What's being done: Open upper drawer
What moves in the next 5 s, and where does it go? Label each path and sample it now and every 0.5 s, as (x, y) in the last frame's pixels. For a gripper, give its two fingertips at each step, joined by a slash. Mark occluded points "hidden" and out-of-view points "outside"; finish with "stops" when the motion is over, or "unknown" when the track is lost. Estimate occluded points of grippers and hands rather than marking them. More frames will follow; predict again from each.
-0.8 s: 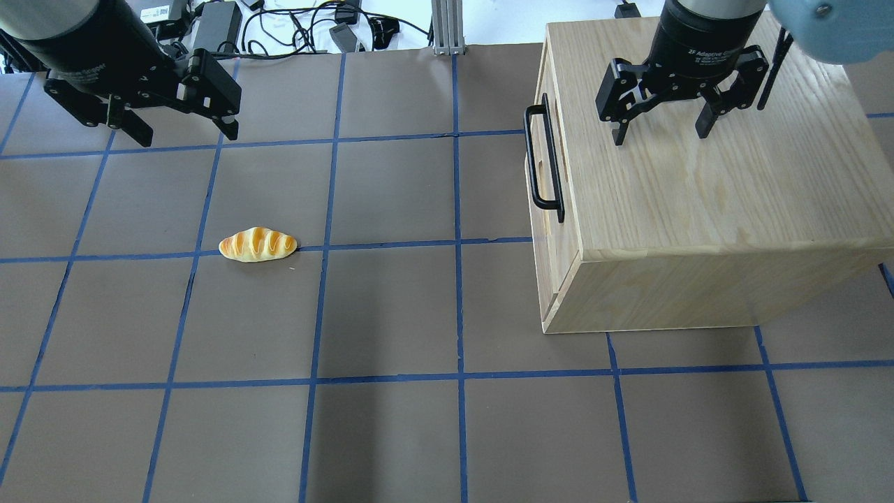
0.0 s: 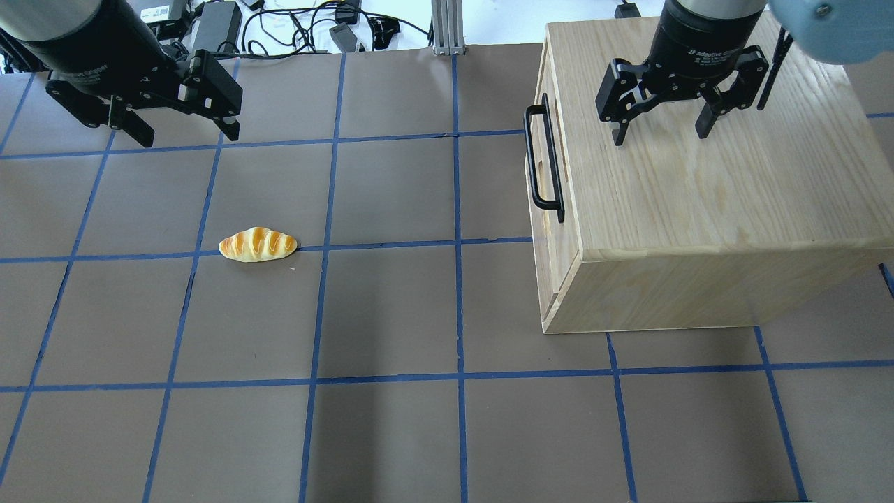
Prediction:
robot's left gripper: (156, 140)/(235, 134) (178, 144)/(255, 137) (300, 154)/(369, 141) (416, 159)/(476, 131) (467, 165)/(522, 134) (479, 171)/(535, 142) (482, 175)/(537, 146) (484, 179)/(539, 152) (480, 177)/(537, 154) (477, 175)/(534, 156) (464, 174)/(522, 159)

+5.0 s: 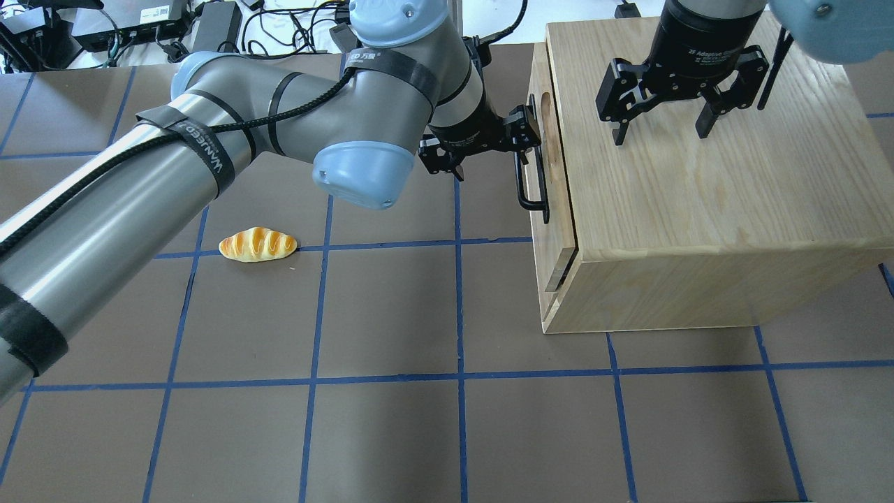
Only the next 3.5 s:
wooden drawer with black handle: (658, 158) (639, 159) (614, 159) (603, 161) (591, 161) (584, 161) stops
robot's left gripper: (463, 174)/(521, 159) (440, 169)/(497, 156) (420, 170)/(476, 157) (400, 171)/(457, 161) (383, 167)/(441, 158) (374, 166)/(432, 158) (296, 153)/(360, 150) (202, 129)/(277, 130)

